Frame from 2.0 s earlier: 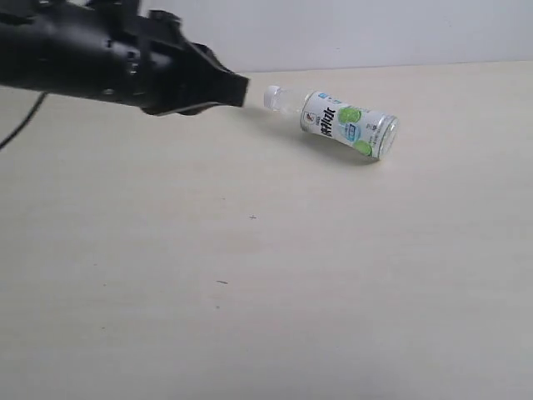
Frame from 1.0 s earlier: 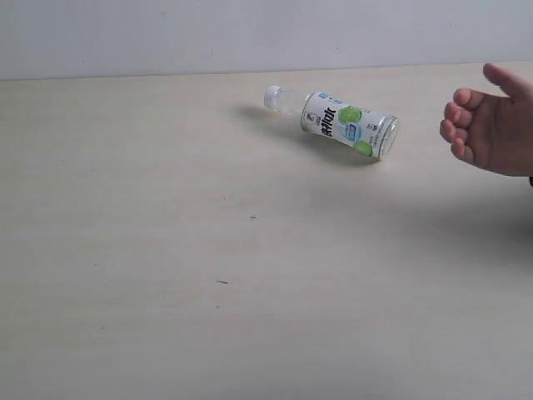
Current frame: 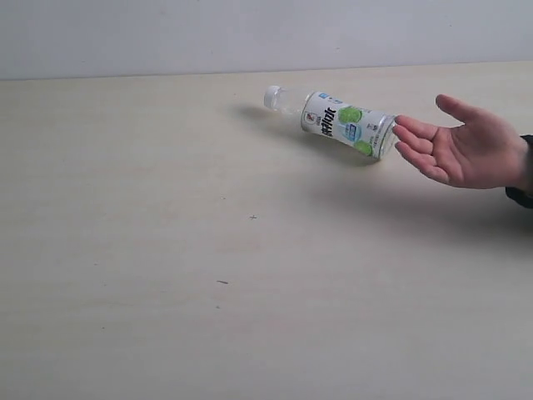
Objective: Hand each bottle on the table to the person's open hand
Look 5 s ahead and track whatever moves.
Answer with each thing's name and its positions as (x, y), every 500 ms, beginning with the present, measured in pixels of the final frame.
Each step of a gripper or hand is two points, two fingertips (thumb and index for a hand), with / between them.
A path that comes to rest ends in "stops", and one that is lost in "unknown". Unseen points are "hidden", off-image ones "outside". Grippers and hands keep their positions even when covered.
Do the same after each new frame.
clear plastic bottle with white and green label: (335, 122) (335, 122) (335, 122) (335, 122) (335, 122) (363, 63) (439, 44) (489, 89) (481, 124) (482, 114) (475, 118)
right gripper: outside outside (372, 73)/(360, 54) (312, 114)/(304, 89) (320, 138)/(310, 116) (338, 74)/(320, 55) (402, 47)/(378, 19) (454, 95)/(430, 58) (449, 127)/(425, 94) (448, 116)/(424, 88) (439, 119)/(422, 93)
person's hand: (439, 99)/(397, 120) (436, 123)/(391, 132) (436, 123)/(393, 133) (436, 126)/(391, 138) (436, 126)/(392, 138) (436, 129)/(391, 139) (434, 120)/(391, 130) (446, 107)/(403, 116) (461, 105)/(416, 113) (463, 104)/(421, 111) (464, 103)/(421, 113)

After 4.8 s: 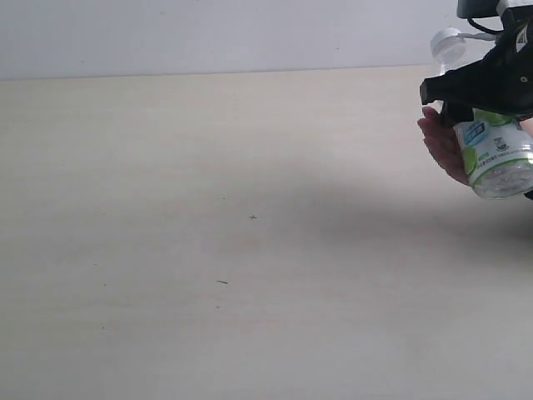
clear plastic bottle with white and green label: (481, 120) (466, 115) (463, 130) (522, 108) hidden hidden hidden hidden hidden hidden hidden
right gripper: (446, 123)/(423, 97) (430, 114)/(421, 87) (462, 113)/(424, 87) (465, 29)/(452, 4) outside (488, 150)/(465, 82) (496, 172)/(469, 103) (503, 194)/(473, 124) outside outside outside
person's hand: (465, 103)/(425, 110) (462, 102)/(416, 118) (472, 108)/(419, 132) (526, 107)/(505, 123) outside outside outside outside outside outside outside

